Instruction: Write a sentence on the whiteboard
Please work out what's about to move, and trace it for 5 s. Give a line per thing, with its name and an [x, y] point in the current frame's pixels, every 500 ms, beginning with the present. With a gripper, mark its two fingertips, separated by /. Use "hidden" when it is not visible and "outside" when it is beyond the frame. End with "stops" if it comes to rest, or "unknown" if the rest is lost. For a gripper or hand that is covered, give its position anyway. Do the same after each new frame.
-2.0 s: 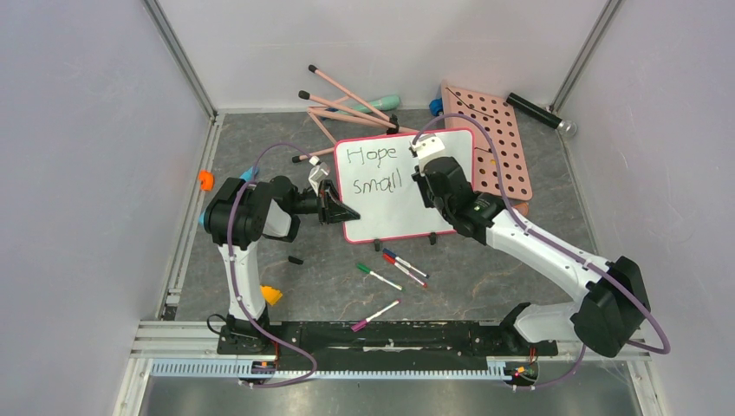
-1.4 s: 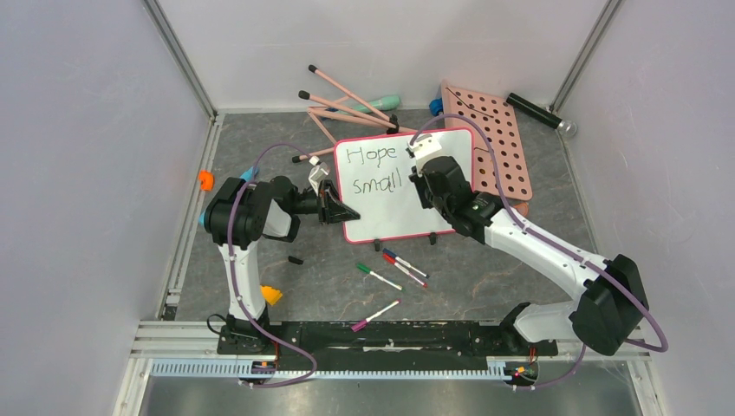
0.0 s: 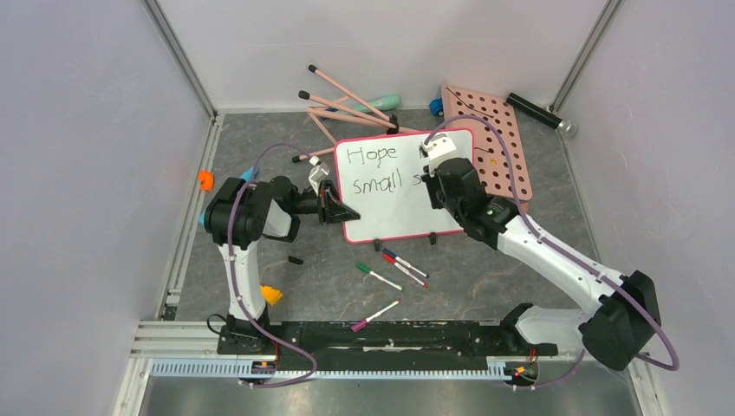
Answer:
robot's right gripper: [432, 184]/[433, 183] [431, 182]/[433, 181] [439, 181]/[440, 180] [436, 171]/[438, 170] [433, 175]/[435, 175] [436, 189]/[437, 188] [440, 181]/[442, 180] stops

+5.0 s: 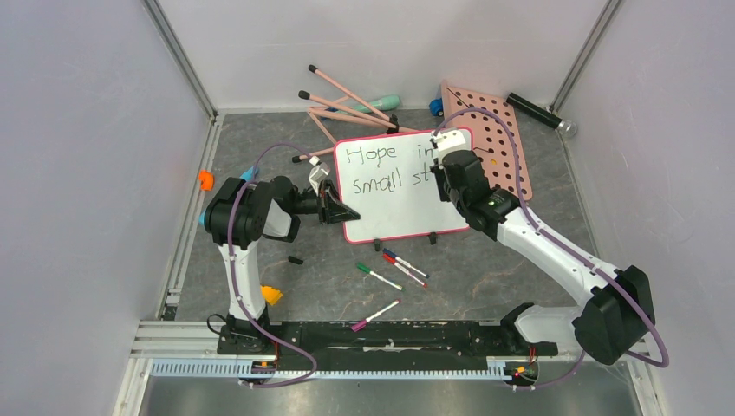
white marker with black tip: [440, 170] [438, 171] [441, 177] [443, 174] [441, 174] [440, 172] [444, 171] [448, 167] [446, 170] [449, 182] [450, 170]
robot's right gripper: [445, 178]/[446, 177] [440, 179]/[442, 179] [447, 186]/[449, 185] [448, 181]/[450, 181] [443, 182]/[445, 182] [446, 180]/[448, 180] [450, 178]/[452, 177] [452, 175]/[454, 174] [451, 177]/[453, 177] [454, 193]/[455, 193] [451, 178]/[453, 178]

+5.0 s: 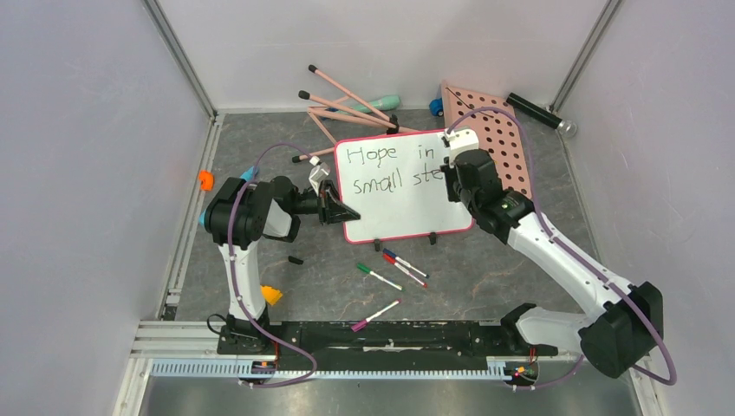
robot's right gripper: [452, 178]/[453, 178] [452, 180]/[453, 179] [457, 176]/[459, 176] [455, 179]/[457, 179] [452, 179]/[454, 178] [453, 178]/[455, 178] [456, 177]/[458, 177] [458, 181]/[460, 181] [453, 185]/[455, 184] [462, 177]/[463, 177] [468, 175]/[470, 175]

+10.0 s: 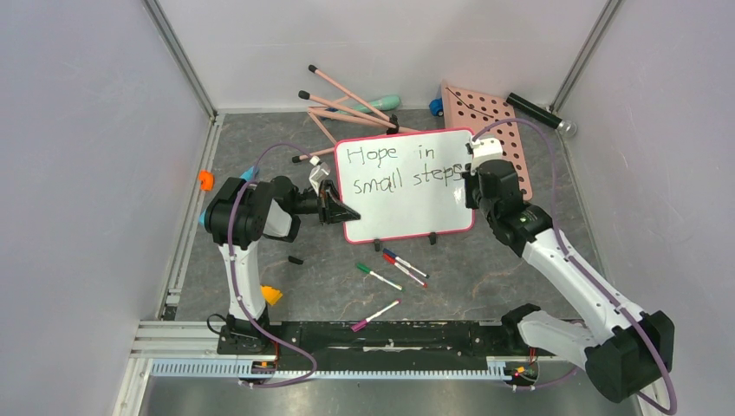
white marker with black tip: [471, 177] [469, 176] [481, 181] [479, 189] [474, 191] [469, 192] [465, 193] [461, 193] stops
robot's left gripper: [361, 214]/[361, 216] [361, 214]/[361, 216] [361, 213]/[361, 218] [340, 199]/[345, 210] [303, 186]/[321, 192] [290, 197]/[313, 196] [250, 239]/[271, 218] [239, 234]/[263, 211] [253, 239]/[274, 215] [271, 263]/[285, 240] [283, 273]/[293, 253]
robot's right gripper: [469, 184]/[471, 184] [472, 188]/[473, 188] [478, 184]/[480, 184] [476, 187]/[478, 187] [470, 189]/[472, 188] [464, 190]/[465, 190] [460, 190]/[462, 189] stops

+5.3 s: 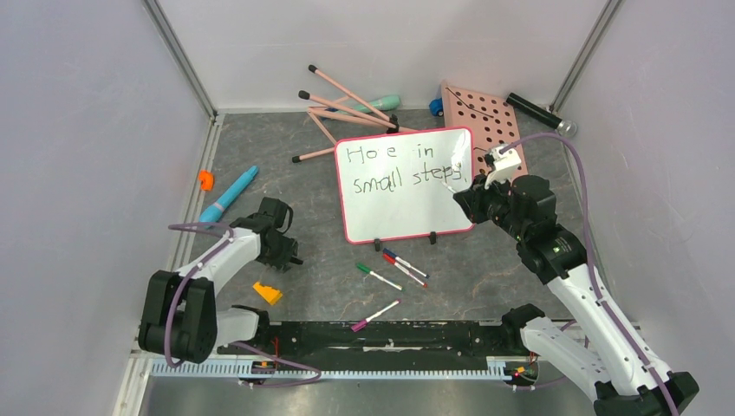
white marker with black tip: [459, 195] [439, 210] [390, 225] [356, 230] [351, 225] [351, 225] [348, 225] [343, 225] [338, 226] [332, 226] [330, 225]
black marker cap: [295, 260] [301, 252] [313, 230] [321, 216] [323, 216] [322, 216] [320, 216] [317, 216] stops
robot's left gripper: [288, 266]/[293, 256] [293, 246]/[293, 246] [308, 220]/[308, 220] [317, 214]/[317, 214] [318, 215]/[318, 215] [318, 215]/[318, 215] [318, 216]/[318, 216] [313, 215]/[313, 215] stops
robot's right gripper: [457, 194]/[458, 193] [437, 212]/[438, 211] [378, 235]/[379, 234] [352, 228]/[353, 227] [350, 224]/[351, 222] [349, 225]/[351, 224] [347, 225]/[349, 224] [341, 224]/[343, 223] [333, 224]/[334, 223] [327, 226]/[328, 224] [326, 222]/[327, 221]

